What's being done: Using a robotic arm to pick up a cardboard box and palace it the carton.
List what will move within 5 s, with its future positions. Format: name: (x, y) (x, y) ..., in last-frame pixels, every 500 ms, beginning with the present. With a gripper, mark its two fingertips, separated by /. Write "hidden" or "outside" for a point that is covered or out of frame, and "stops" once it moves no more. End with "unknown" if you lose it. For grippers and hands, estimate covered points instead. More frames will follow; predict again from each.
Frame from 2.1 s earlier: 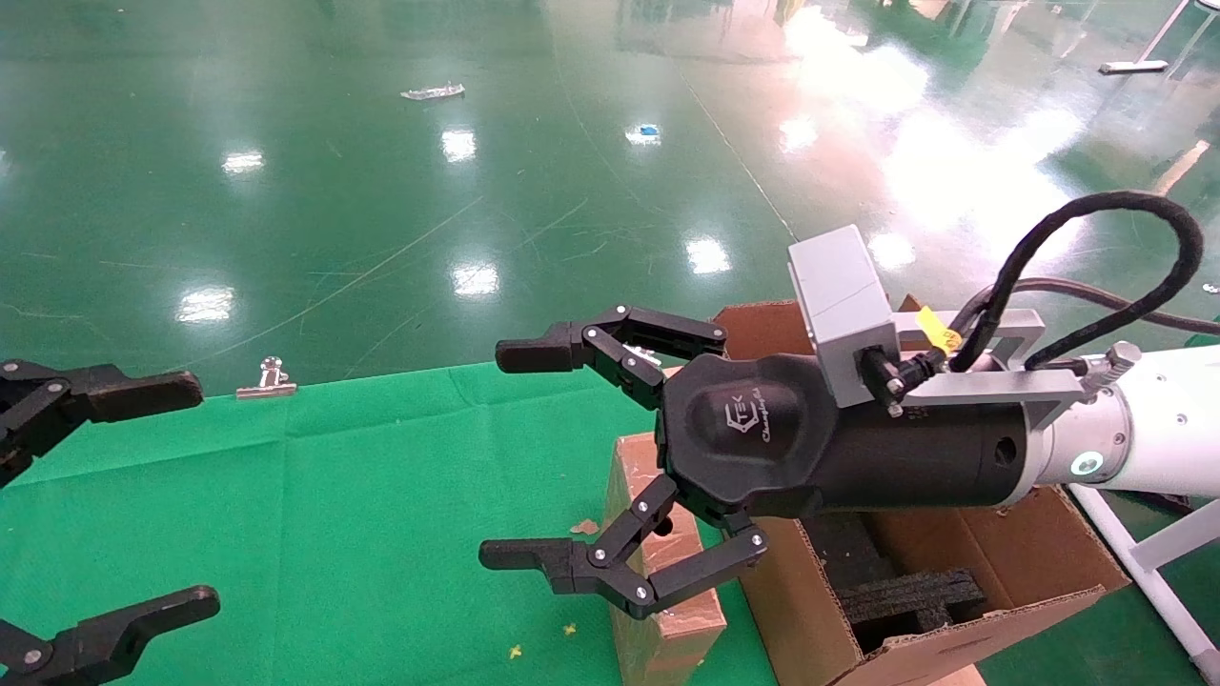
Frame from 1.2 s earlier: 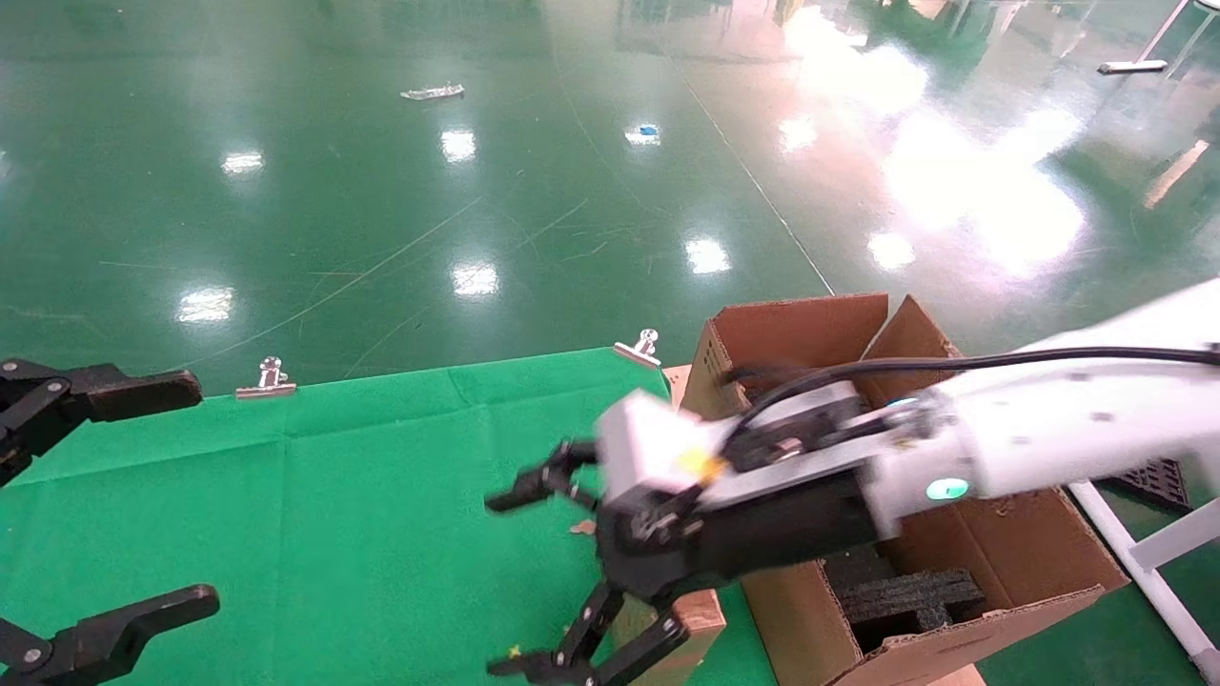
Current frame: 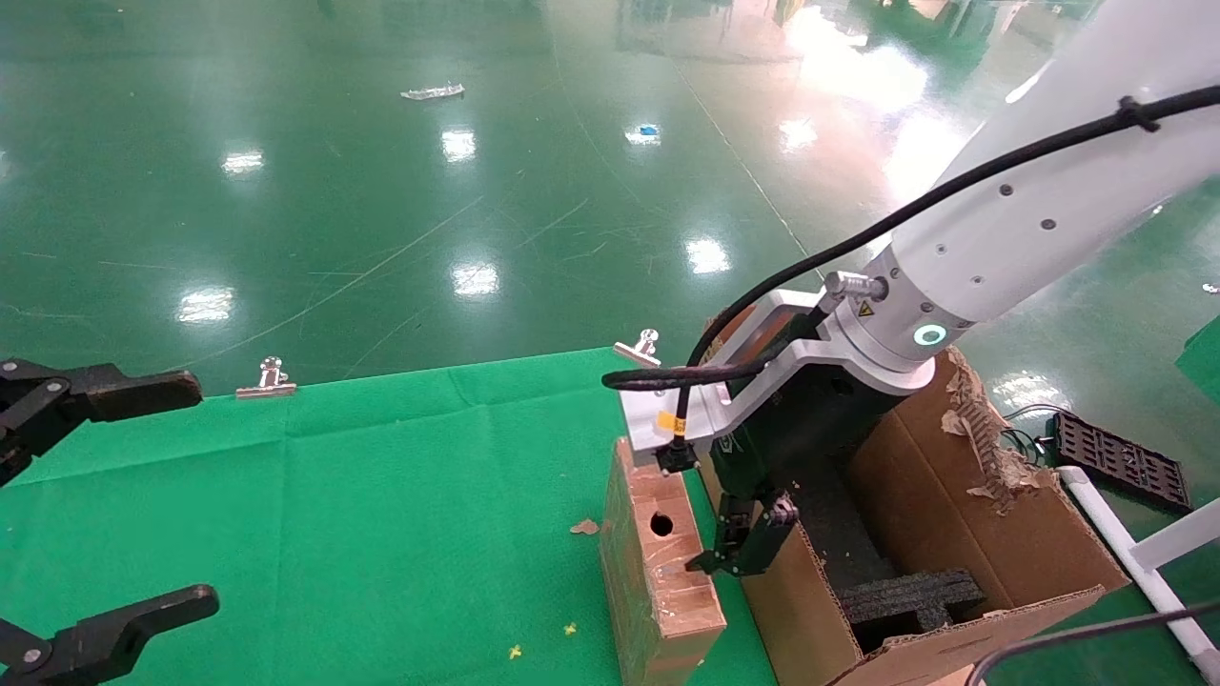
small brown cardboard box: (658, 568) (658, 568) (658, 567) (661, 566) (668, 565) (672, 560) (750, 419) (883, 191) (942, 377) (942, 454) (926, 473)
robot's left gripper: outside/(44, 482) outside/(44, 482) outside/(44, 482) outside/(43, 482) outside/(47, 484) (76, 662)/(68, 497) (101, 606)/(96, 530) (106, 574)/(105, 556) (106, 572)/(105, 559) (104, 594)/(100, 540) (84, 648)/(77, 504)
robot's right gripper: (681, 566)/(654, 472) (688, 540)/(693, 453) (648, 541)/(700, 489) (644, 564)/(697, 516) (655, 583)/(703, 534) (666, 581)/(698, 547) (658, 381)/(670, 368) (863, 246)/(875, 239) (941, 380)/(954, 376) (944, 445)/(958, 442) (910, 496)/(922, 493)

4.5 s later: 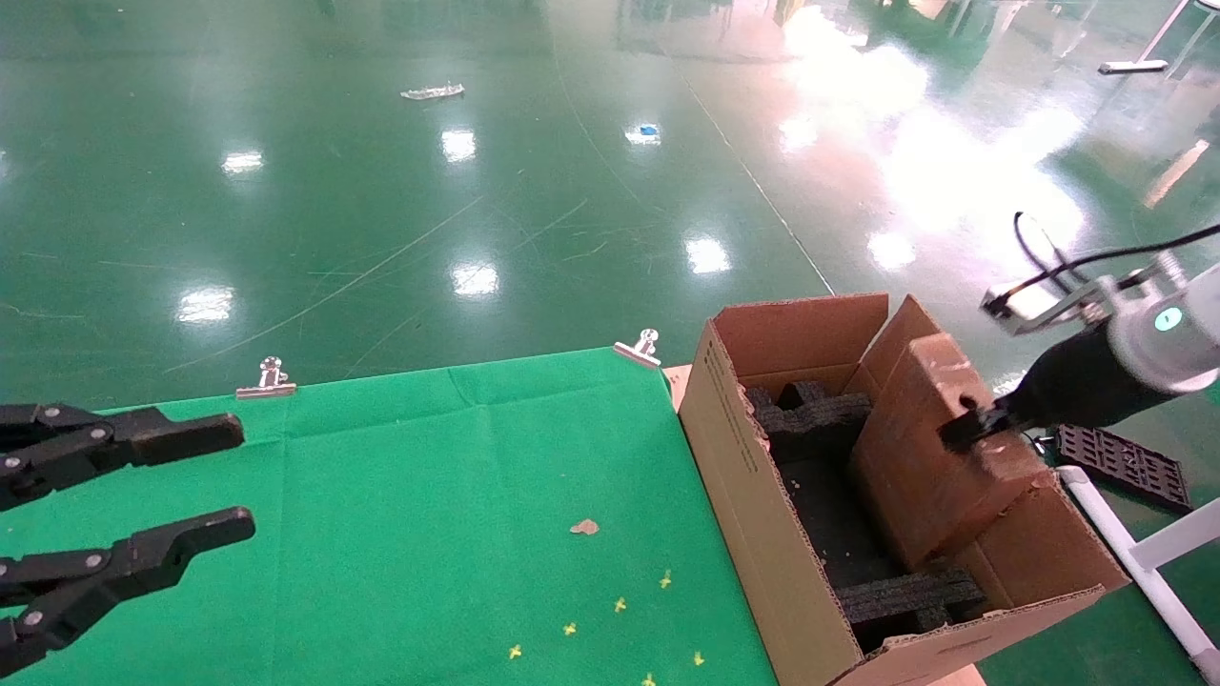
small brown cardboard box: (942, 454) (926, 473) (911, 493) (907, 490) (892, 523) stops
robot's left gripper: (104, 594)/(100, 540) (84, 648)/(77, 504) outside/(51, 486) outside/(43, 482) stops
robot's right gripper: (944, 445)/(958, 442) (910, 496)/(922, 493) (900, 507)/(912, 504) (900, 491)/(919, 486) (886, 419)/(925, 408) (869, 258)/(922, 235) (780, 250)/(827, 217) (657, 308)/(692, 261) (570, 377)/(596, 304) (518, 482)/(532, 361) (508, 574)/(512, 411)

